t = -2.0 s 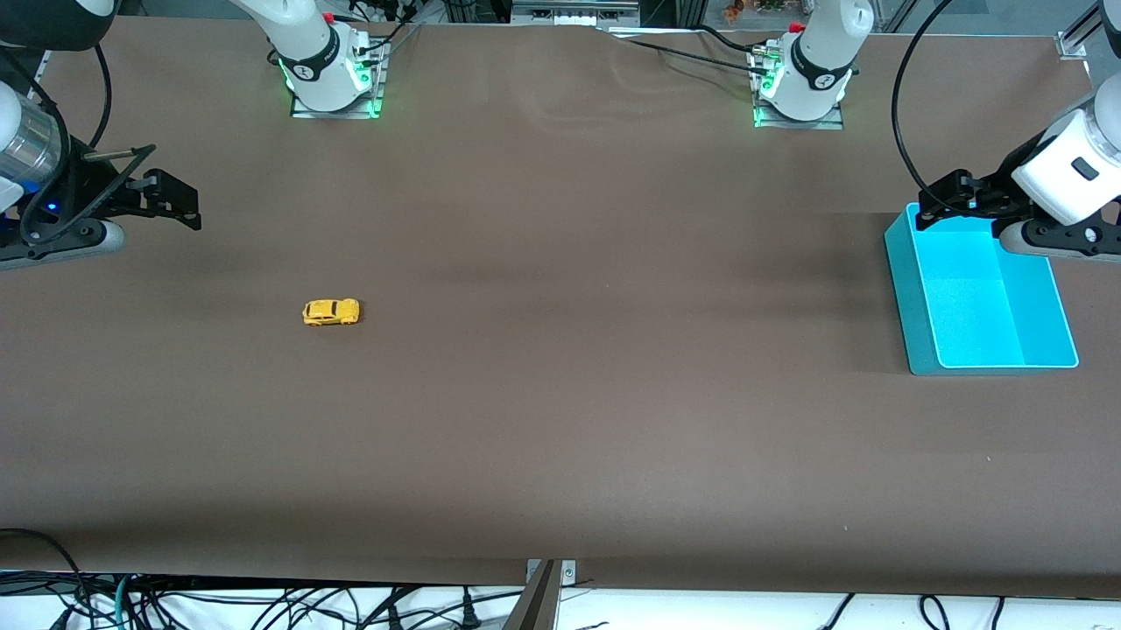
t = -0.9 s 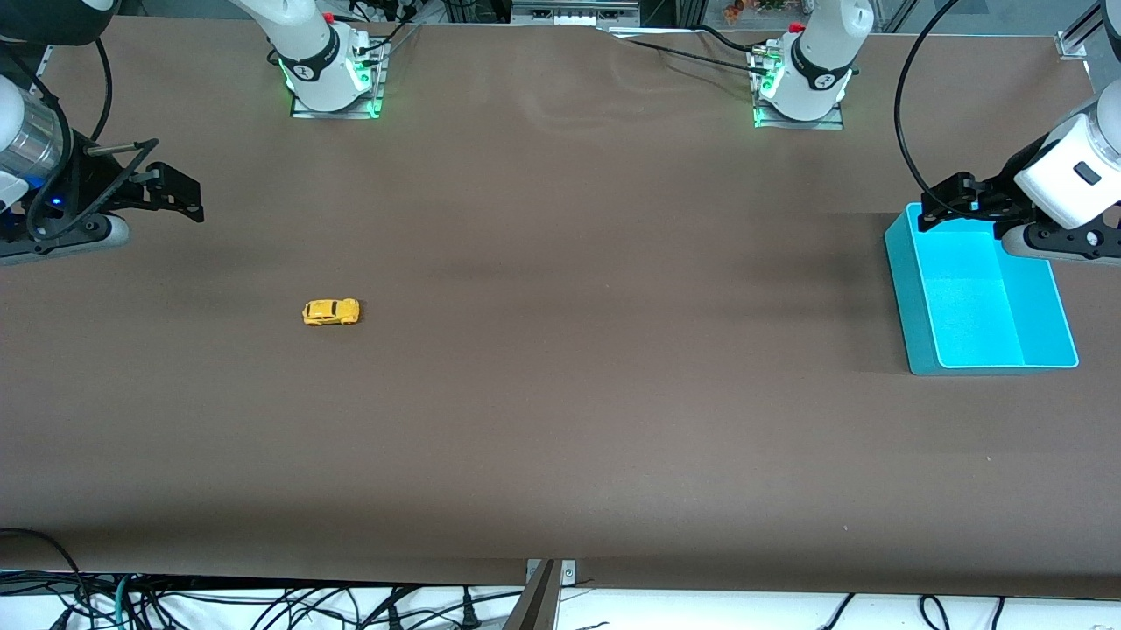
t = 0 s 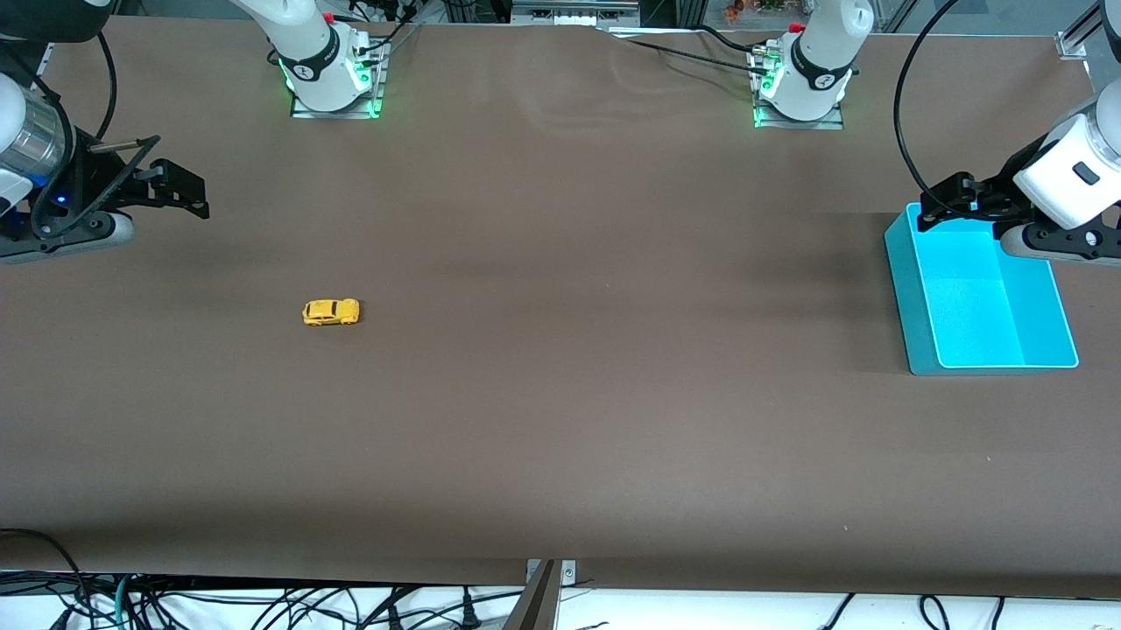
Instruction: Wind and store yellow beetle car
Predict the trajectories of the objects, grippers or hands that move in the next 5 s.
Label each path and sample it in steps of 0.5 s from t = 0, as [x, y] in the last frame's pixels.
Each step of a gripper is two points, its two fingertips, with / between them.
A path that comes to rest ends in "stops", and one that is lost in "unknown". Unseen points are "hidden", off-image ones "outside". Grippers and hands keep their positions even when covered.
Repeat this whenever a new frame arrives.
robot's right gripper: [133, 224]/[203, 212] [135, 223]/[205, 210] [136, 219]/[205, 205] [141, 218]/[209, 204] [176, 232]/[234, 202] [236, 275]/[269, 229] [281, 302]/[296, 256] [304, 324]/[313, 280] [313, 328]/[321, 287] [323, 319]/[326, 301] [329, 308]/[331, 290]

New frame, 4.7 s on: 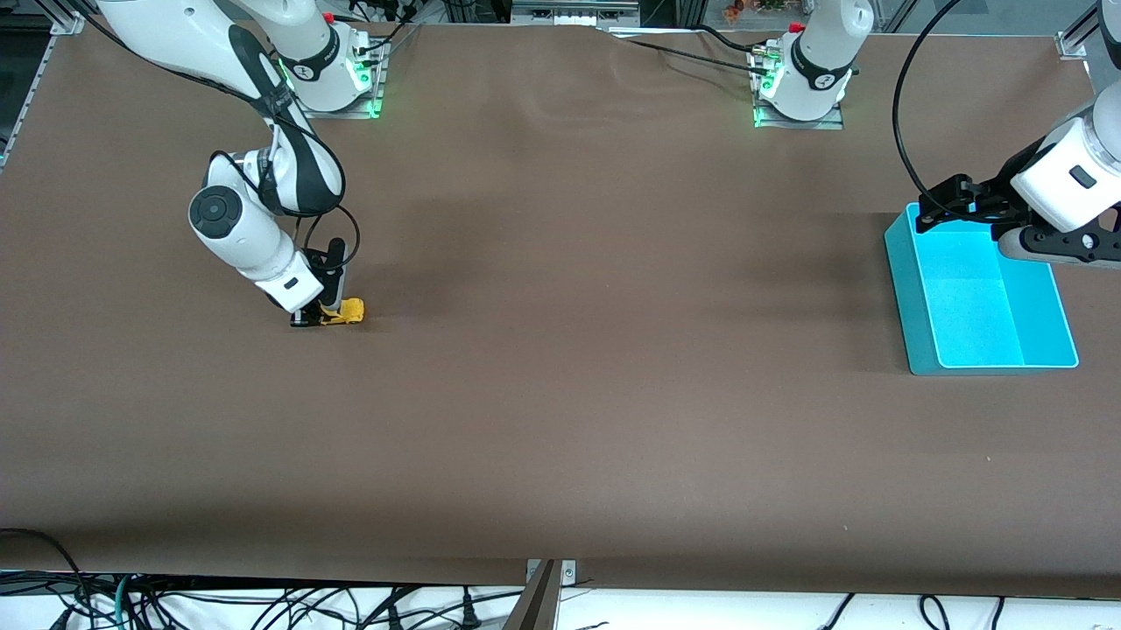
yellow beetle toy car: [335, 311] [335, 302] [333, 299] [320, 302] [283, 306] [250, 308] [283, 303] [411, 287] [609, 265] [771, 248] [843, 241]
robot's left gripper: [922, 224]/[989, 232] [922, 224]/[989, 232] [922, 224]/[989, 232] [921, 224]/[989, 232] [921, 224]/[989, 232] [921, 224]/[989, 232] [921, 224]/[989, 232] [921, 225]/[989, 232] [914, 226]/[981, 234] [897, 215]/[961, 229] [880, 203]/[926, 241]
robot's right gripper: [324, 318]/[327, 301] [325, 304]/[328, 286] [324, 308]/[326, 290] [314, 309]/[316, 292] [270, 313]/[273, 296] [234, 315]/[237, 298] [253, 321]/[256, 290] [244, 341]/[245, 294] [154, 313]/[182, 259] [95, 254]/[153, 211] [84, 226]/[149, 195]

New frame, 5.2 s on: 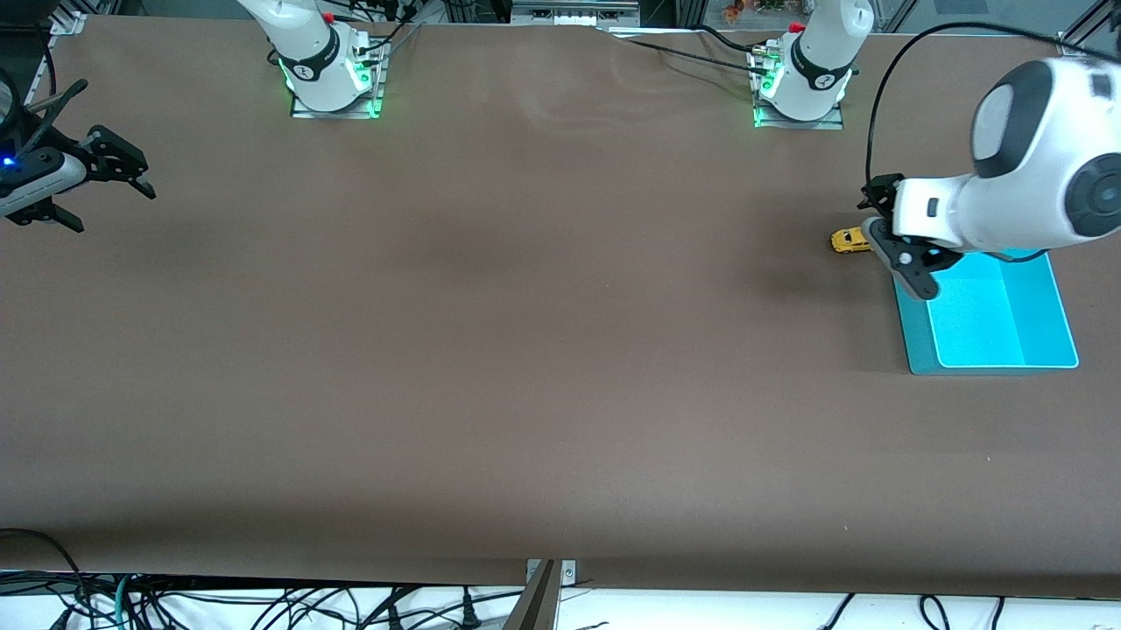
yellow beetle toy car: [860, 240] [860, 240] [860, 240] [860, 240] [860, 240] [860, 240] [860, 240] [861, 240] [881, 236] [900, 232] [926, 245]
robot's left gripper: [866, 204]/[900, 248] [858, 205]/[874, 252] [854, 200]/[864, 246] [853, 206]/[860, 249] [859, 211]/[866, 253] [851, 211]/[858, 252] [856, 223]/[860, 250] [857, 228]/[860, 248] [868, 220]/[871, 241] [880, 218]/[883, 240] [972, 220]/[975, 244]
robot's right gripper: [84, 225]/[149, 195] [95, 209]/[162, 187] stops

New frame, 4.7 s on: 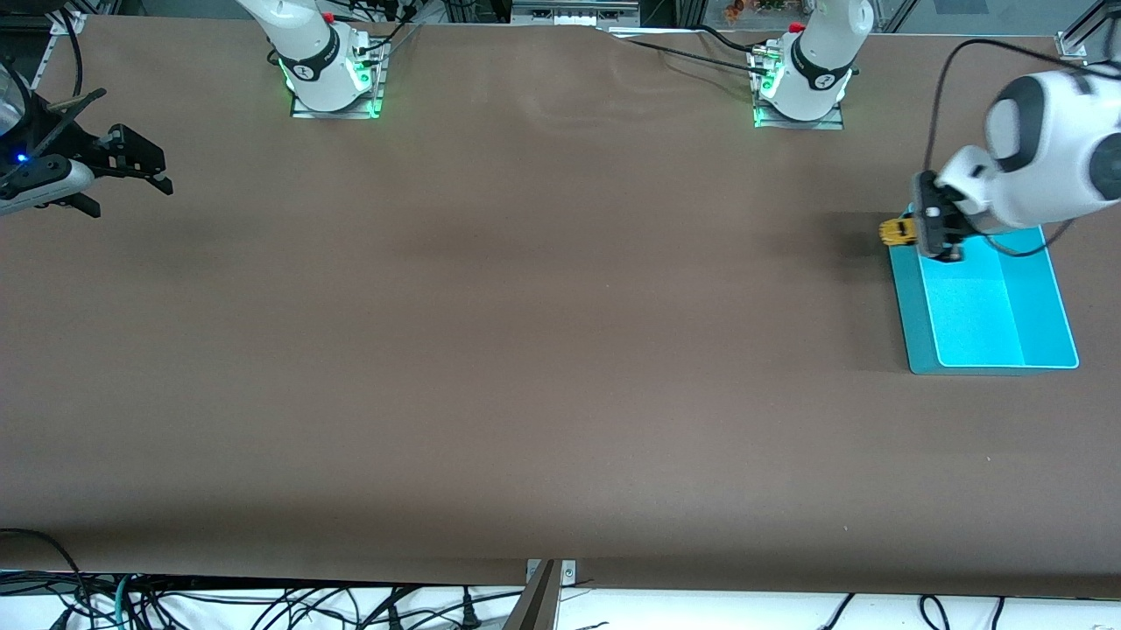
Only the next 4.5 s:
yellow beetle toy car: [907, 231] [937, 254] [968, 276] [982, 291] [971, 293] [961, 295] stops
robot's left gripper: [912, 219]/[915, 242] [997, 229]/[998, 252] [1001, 272]/[1000, 294] [972, 283]/[972, 304] [958, 283]/[960, 303] [975, 274]/[978, 315] [995, 263]/[1014, 309] [947, 270]/[986, 313] [910, 246]/[967, 270] [931, 218]/[991, 221]

